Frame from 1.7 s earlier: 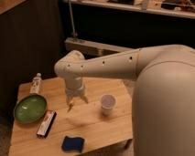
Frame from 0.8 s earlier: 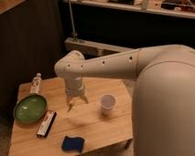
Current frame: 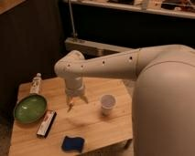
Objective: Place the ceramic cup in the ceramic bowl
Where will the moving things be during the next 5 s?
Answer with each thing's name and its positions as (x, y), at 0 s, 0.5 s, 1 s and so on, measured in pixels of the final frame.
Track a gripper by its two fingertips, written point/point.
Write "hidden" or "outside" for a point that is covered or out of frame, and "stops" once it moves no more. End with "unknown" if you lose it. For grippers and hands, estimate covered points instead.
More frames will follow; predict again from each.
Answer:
robot's right gripper: (68, 102)/(87, 100) (69, 102)/(88, 100) (83, 101)/(102, 99) (107, 100)/(126, 102) (121, 99)/(138, 106) (118, 98)/(135, 106) (115, 96)/(131, 103) (110, 97)/(126, 104) (107, 99)/(123, 106) (105, 102)/(121, 108) (103, 103)/(118, 109)

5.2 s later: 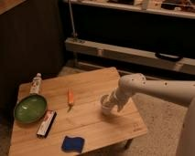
white cup: (108, 104) (105, 104) (102, 100) (96, 87) (92, 79) (90, 79) (70, 85) (46, 90) (34, 89) (30, 91) (31, 95)
robot's right gripper: (103, 103)/(117, 108) (108, 104)/(112, 106) (107, 101)/(108, 102) (105, 88)/(106, 88) (100, 81)/(101, 81) (99, 81)/(101, 81) (79, 84)/(81, 84) (50, 91)/(52, 91) (38, 88)/(40, 88) (37, 89)/(38, 89) (40, 92)/(41, 92)

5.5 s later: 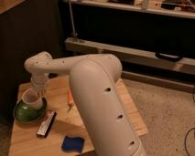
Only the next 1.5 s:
white cup: (32, 99) (31, 102) (29, 106) (28, 108)
robot's right gripper: (39, 96)/(41, 95) (31, 101)/(45, 95) (24, 105)/(45, 96) (26, 104)/(47, 95)

